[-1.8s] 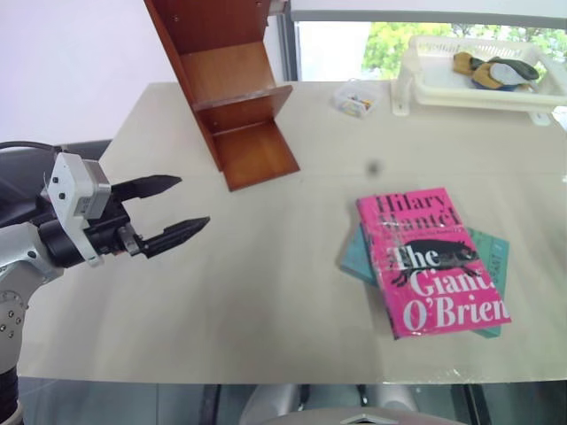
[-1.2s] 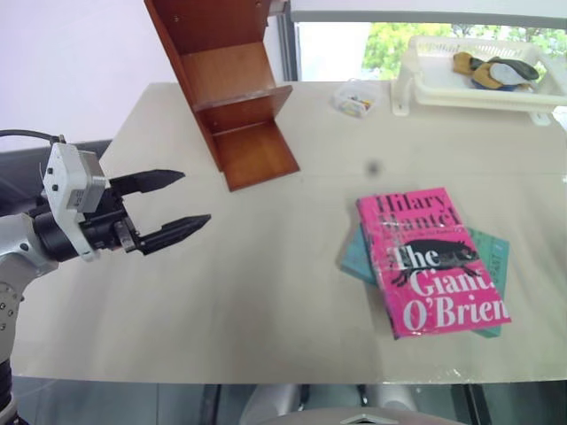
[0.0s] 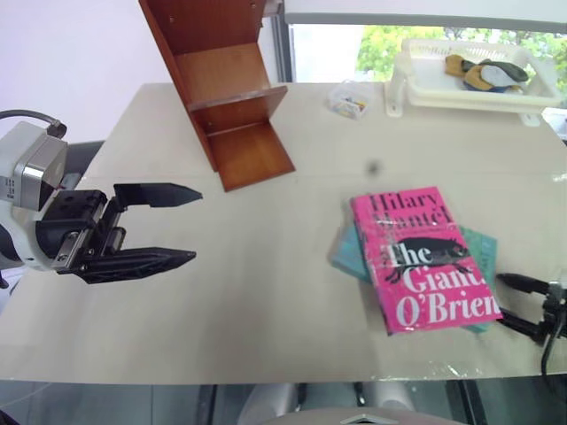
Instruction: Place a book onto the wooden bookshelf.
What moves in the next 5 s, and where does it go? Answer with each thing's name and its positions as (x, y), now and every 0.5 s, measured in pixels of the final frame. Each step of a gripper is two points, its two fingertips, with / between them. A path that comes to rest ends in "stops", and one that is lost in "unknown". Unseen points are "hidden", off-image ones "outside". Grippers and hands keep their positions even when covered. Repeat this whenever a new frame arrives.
pink book: (418, 257) (388, 238) (377, 231) (375, 230) (373, 226) (357, 218) (343, 211) (341, 208) stops
teal book: (418, 256) (389, 237) (378, 230) (378, 230) (378, 230) (378, 230) (378, 230) (378, 230) (381, 231) stops
left gripper: (203, 196)/(197, 254) (203, 193)/(197, 252) (202, 192)/(196, 251) (200, 190)/(196, 249) (199, 189)/(196, 247) (196, 189)/(194, 247) (190, 189)/(190, 248) (180, 191)/(189, 242) (209, 188)/(221, 212) (274, 191)/(271, 202) (298, 192)/(296, 208)
right gripper: (496, 276)/(489, 310) (462, 259)/(451, 290) (477, 258)/(465, 292) (472, 257)/(463, 297) (433, 243)/(425, 285) (407, 234)/(400, 276) (389, 226)/(385, 267) (389, 223)/(386, 263) (425, 219)/(420, 264) (457, 214)/(448, 268) (483, 212)/(468, 269)

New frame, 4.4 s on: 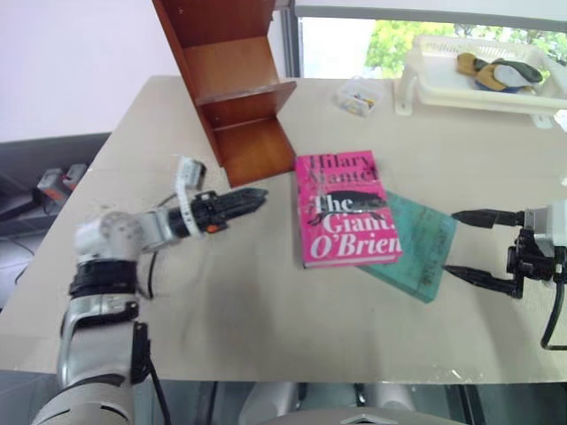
pink book: (345, 207) (345, 207) (345, 205) (345, 203) (341, 202) (340, 202) (339, 200) (341, 178) (371, 141) (418, 86) (410, 46)
left gripper: (268, 191)/(266, 200) (295, 190)/(294, 207) (308, 197)/(305, 210) (318, 203)/(314, 212) (314, 200)/(310, 209) (312, 197)/(309, 206) (311, 196)/(308, 205) (310, 178)/(306, 186) (337, 149)/(331, 149) (380, 104)/(375, 88) (380, 61)/(379, 38)
right gripper: (451, 215)/(443, 267) (481, 212)/(466, 268) (489, 215)/(474, 272) (496, 218)/(479, 274) (495, 214)/(479, 272) (494, 214)/(479, 271) (496, 214)/(480, 270) (507, 205)/(490, 255) (526, 191)/(511, 231) (544, 181)/(531, 212) outside

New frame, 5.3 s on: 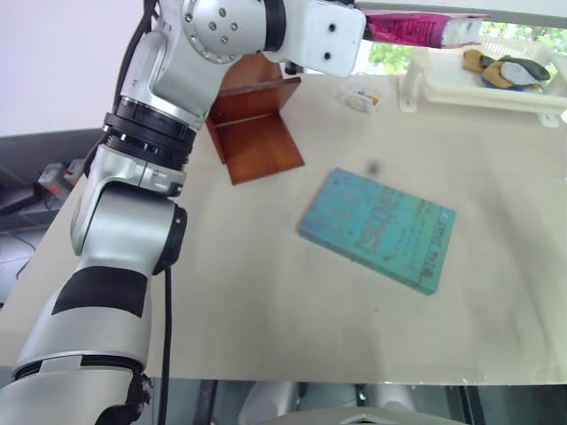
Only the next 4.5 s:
pink book: (395, 33) (311, 35) (251, 47) (249, 58) (248, 68) (246, 73) (246, 73) (249, 74) (259, 77) (266, 78)
teal book: (379, 226) (377, 225) (372, 224) (369, 224) (367, 223) (366, 223) (366, 223) (367, 223) (373, 224) (377, 226)
left gripper: (377, 39)/(377, 18) (312, 44)/(311, 21) (268, 60)/(264, 34) (258, 66)/(254, 40) (249, 72)/(244, 45) (240, 82)/(232, 38) (200, 101)/(180, 29) (156, 122)/(111, 50) (199, 165)/(155, 127) (257, 205)/(225, 195)
right gripper: outside outside (540, 94)/(548, 112) (533, 89)/(540, 106) (526, 84)/(531, 100) (525, 80)/(530, 95) (526, 75)/(529, 88) (534, 81)/(538, 93) (550, 101)/(552, 116) (549, 162)/(543, 182)

